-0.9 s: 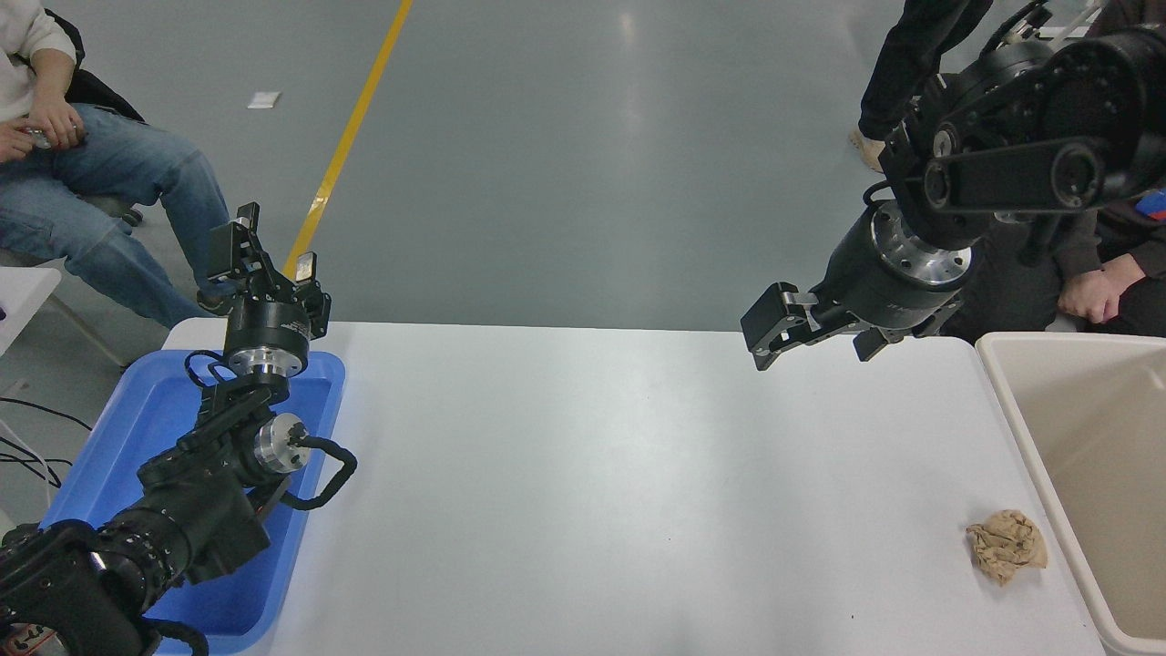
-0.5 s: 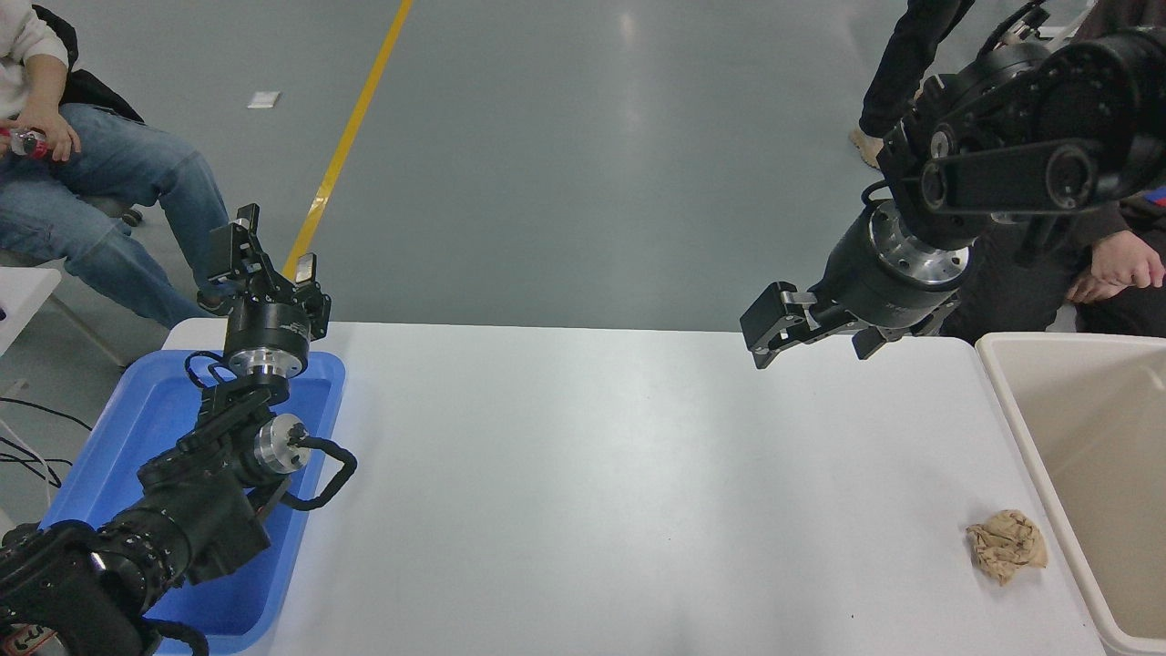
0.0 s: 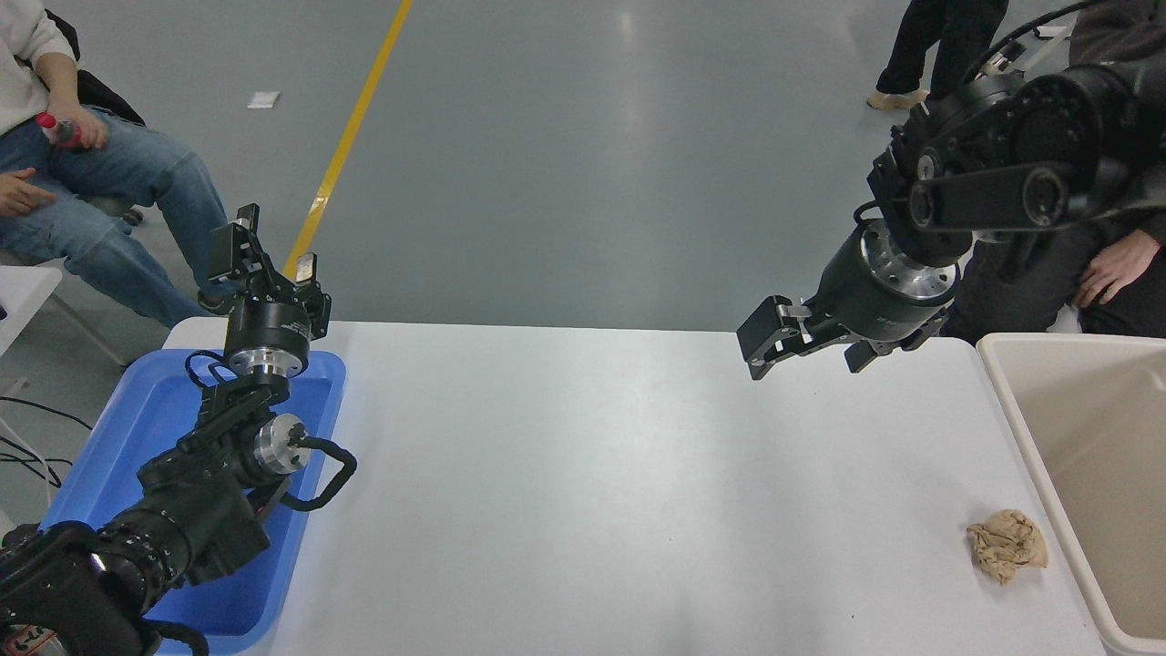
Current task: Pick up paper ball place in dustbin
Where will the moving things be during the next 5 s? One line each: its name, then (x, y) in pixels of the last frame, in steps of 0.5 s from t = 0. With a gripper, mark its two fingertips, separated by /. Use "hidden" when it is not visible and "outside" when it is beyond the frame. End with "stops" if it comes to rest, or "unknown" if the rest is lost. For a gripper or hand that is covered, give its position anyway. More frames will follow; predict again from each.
crumpled brown paper ball: (1006, 545) (1006, 545) (1006, 545) (1006, 545) (1006, 545) (1006, 545) (1006, 544) (1007, 537) (1024, 504) (1088, 427) (1139, 371)
robot's right gripper: (763, 369)/(852, 362) (920, 370)/(1013, 364) (1060, 470)/(1157, 462) (1058, 508)/(1148, 505) (1008, 520)/(1091, 521) (976, 531)/(1055, 535) (960, 538)/(1035, 543) (999, 529)/(1003, 529) (1007, 500)/(1007, 500) (1065, 404)/(1065, 404) (1133, 347)/(1133, 347)

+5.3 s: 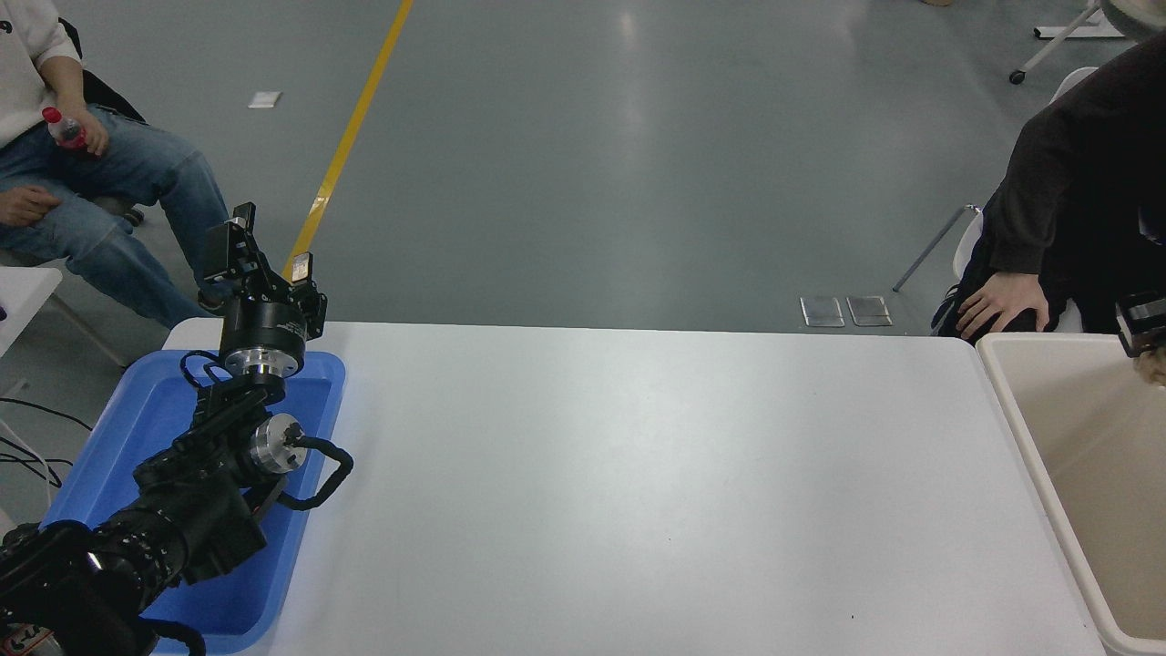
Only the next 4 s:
crumpled brown paper ball: (1159, 357) hidden hidden hidden (1126, 486) hidden hidden hidden hidden
robot's right gripper: (1150, 339)/(1150, 339) outside outside outside (1102, 474)/(1138, 475) (1084, 460)/outside (1033, 394)/(1094, 437) (1009, 256)/(995, 324) (961, 209)/(897, 268)

